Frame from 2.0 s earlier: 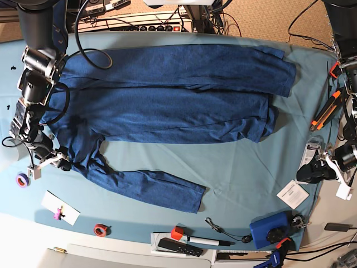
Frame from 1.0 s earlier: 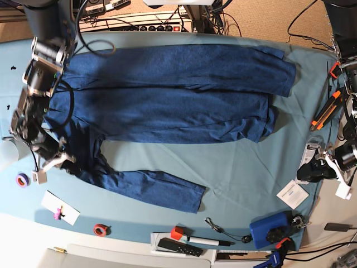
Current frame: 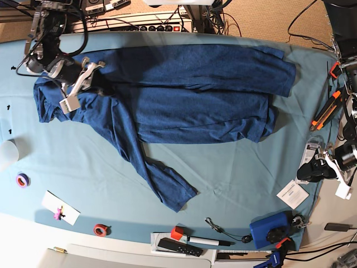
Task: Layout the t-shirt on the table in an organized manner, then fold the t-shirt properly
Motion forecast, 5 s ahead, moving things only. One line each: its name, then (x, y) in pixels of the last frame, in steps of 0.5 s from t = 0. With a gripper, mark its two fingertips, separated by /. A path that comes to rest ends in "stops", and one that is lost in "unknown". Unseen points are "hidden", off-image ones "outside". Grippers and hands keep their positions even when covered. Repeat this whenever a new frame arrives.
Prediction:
blue long-sleeved t-shirt: (165, 100) (165, 100) (165, 100) (165, 100) (165, 99) (165, 97) (166, 94) stops
robot's left gripper: (310, 184)/(301, 182) (290, 186)/(281, 184) (275, 185)/(267, 184) (275, 185)/(267, 184) (275, 185)/(267, 184) (277, 185)/(269, 184) (279, 190)/(270, 189) (278, 189)/(270, 188) (278, 189)/(270, 188) stops
robot's right gripper: (115, 89)/(114, 89) (115, 126)/(104, 130) (138, 159)/(127, 160) (157, 180)/(146, 181) (154, 174)/(148, 174) (163, 189)/(162, 190) (210, 124)/(209, 125) (237, 82)/(231, 93) (213, 138)/(203, 142) (214, 121)/(205, 123) (225, 120)/(223, 122)

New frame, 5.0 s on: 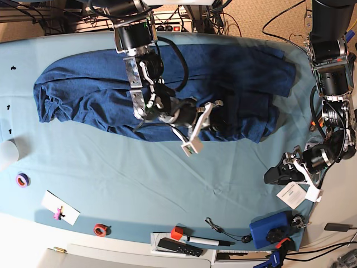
blue long-sleeved t-shirt: (166, 93) (166, 93) (166, 93) (166, 93) (166, 93) (166, 93) (166, 93) (166, 93) (166, 93) (157, 92) (142, 91)
robot's left gripper: (277, 187)/(269, 185) (278, 187)/(269, 186) (278, 187)/(269, 185) (296, 161)/(289, 160) (290, 106)/(284, 106) (283, 98)/(277, 98) (261, 108)/(254, 107) (262, 108)/(254, 106) (259, 98)/(252, 97) (249, 99)/(248, 99) (202, 95)/(201, 94)
robot's right gripper: (225, 120)/(223, 122) (257, 92)/(255, 95) (267, 77)/(261, 88) (187, 162)/(176, 167) (135, 141)/(127, 144) (105, 134)/(97, 136) (88, 134)/(79, 135) (76, 135)/(68, 136) (76, 133)/(68, 134) (73, 130)/(63, 130) (55, 125)/(45, 124)

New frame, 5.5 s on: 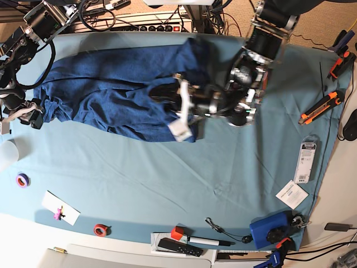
robot's left gripper: (150, 99)/(149, 98) (133, 98)/(127, 87) (115, 93)/(113, 78) (106, 122)/(106, 120) (140, 117)/(140, 116) (154, 115)/(154, 115) (158, 103)/(158, 103) (131, 124)/(130, 124) (138, 118)/(138, 117) (172, 90)/(169, 83) (165, 87)/(163, 80)

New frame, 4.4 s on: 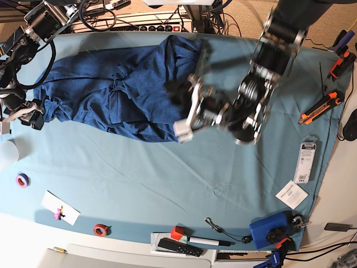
robot's left gripper: (168, 102)/(163, 90) (172, 87)/(169, 80) (151, 86)/(148, 79) (160, 89)/(155, 79) (161, 89)/(156, 78) (150, 85)/(150, 84) (134, 76)/(133, 75) (119, 60)/(118, 58) (122, 92)/(117, 73) (119, 92)/(115, 73) (119, 92)/(114, 73)
robot's right gripper: (45, 124)/(35, 122) (45, 124)/(35, 122) (45, 124)/(35, 122) (45, 124)/(35, 122) (45, 124)/(35, 122) (45, 124)/(35, 122) (45, 124)/(35, 122) (45, 124)/(35, 122) (30, 128)/(21, 124) (34, 105)/(32, 99) (44, 101)/(41, 94)

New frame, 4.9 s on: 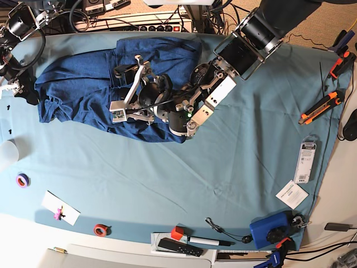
blue long-sleeved t-shirt: (122, 89) (123, 89) (122, 90) (137, 89) (149, 88) (153, 89) stops
robot's left gripper: (119, 92)/(114, 73) (119, 92)/(114, 73) (130, 135)/(121, 117) (168, 155)/(156, 141) (182, 155)/(170, 141) (182, 155)/(170, 141) (182, 155)/(170, 141) (190, 152)/(178, 139) stops
robot's right gripper: (42, 100)/(39, 93) (61, 101)/(59, 100) (52, 119)/(52, 119) (95, 107)/(94, 107) (153, 91)/(152, 91) (168, 118)/(166, 119) (199, 106)/(184, 116) (150, 116)/(132, 123) (129, 81)/(127, 82) (152, 64)/(152, 64) (184, 56)/(184, 56)

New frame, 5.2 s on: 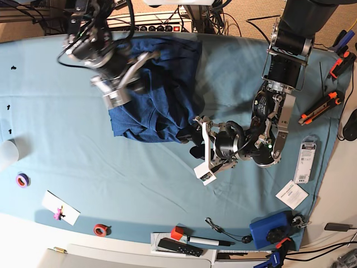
robot's left gripper: (190, 154)/(178, 141) (190, 154)/(178, 141) (190, 154)/(178, 141) (192, 154)/(180, 141) (192, 153)/(180, 139) (192, 152)/(179, 139) (193, 152)/(180, 140) (210, 123)/(198, 111) (203, 86)/(192, 76) (188, 76)/(174, 64) (175, 75)/(159, 64)
robot's right gripper: (149, 86)/(148, 86) (135, 84)/(134, 84) (163, 66)/(163, 66) (176, 87)/(167, 95) (144, 131)/(132, 133) (130, 132)/(124, 129) (151, 125)/(144, 125) (148, 121)/(147, 121) stops

